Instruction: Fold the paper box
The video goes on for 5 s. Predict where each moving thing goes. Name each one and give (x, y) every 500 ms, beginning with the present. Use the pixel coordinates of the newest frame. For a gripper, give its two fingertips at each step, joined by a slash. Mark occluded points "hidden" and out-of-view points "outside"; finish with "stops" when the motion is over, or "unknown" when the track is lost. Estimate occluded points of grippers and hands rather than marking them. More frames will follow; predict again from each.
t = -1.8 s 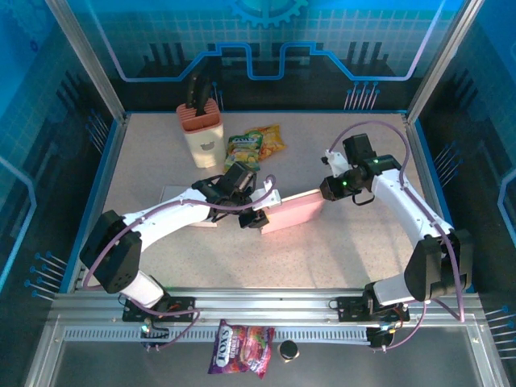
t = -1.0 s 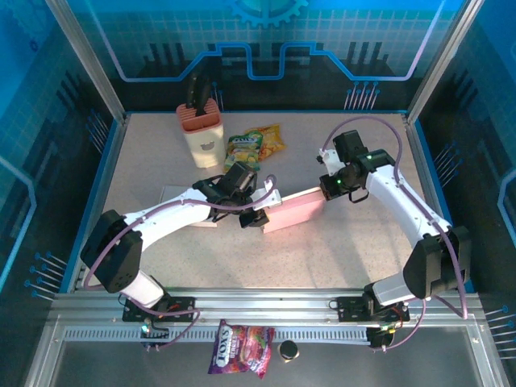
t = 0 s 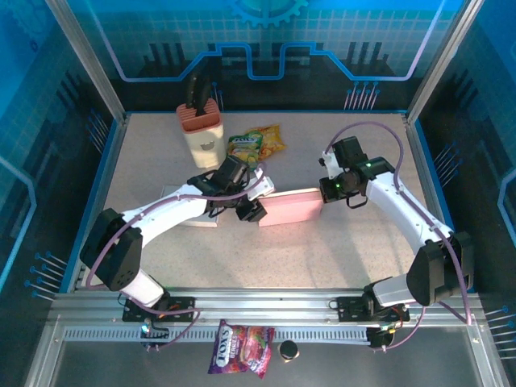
robot's left gripper: (258, 200)/(265, 212) (259, 202)/(265, 211) (253, 194)/(262, 205) (244, 197)/(254, 201) (243, 201)/(253, 205) (245, 199)/(253, 203) (248, 200)/(252, 202) (251, 200)/(252, 200) (253, 202)/(253, 202) (255, 202)/(255, 202) (255, 206)/(255, 206)

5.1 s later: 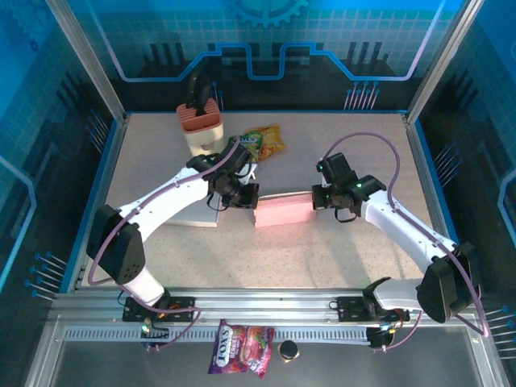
robot's right gripper: (320, 197)/(320, 197) (320, 200)/(323, 200) (320, 196)/(333, 209) (320, 186)/(321, 206) (319, 193)/(319, 206) (319, 196)/(320, 206) (319, 197)/(320, 207) (319, 199)/(320, 208) (320, 197)/(323, 209) (319, 201)/(322, 212) (332, 200)/(338, 216)

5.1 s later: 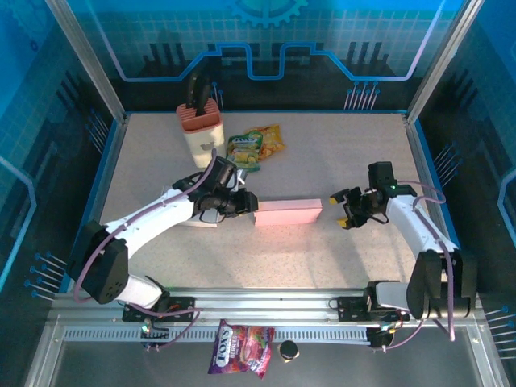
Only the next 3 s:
pink paper box: (288, 212) (289, 228) (288, 230) (282, 224) (272, 214) stops
robot's left gripper: (252, 210)/(257, 208) (250, 228)/(256, 228) (246, 225)/(256, 223) (227, 200)/(237, 197) (205, 203)/(222, 195) (157, 180)/(182, 168) (157, 192)/(183, 185)
robot's right gripper: (331, 203)/(337, 219) (325, 216)/(331, 233) (318, 221)/(327, 234) (307, 228)/(314, 232) (302, 197)/(325, 203) (342, 194)/(371, 196) (337, 180)/(365, 179)

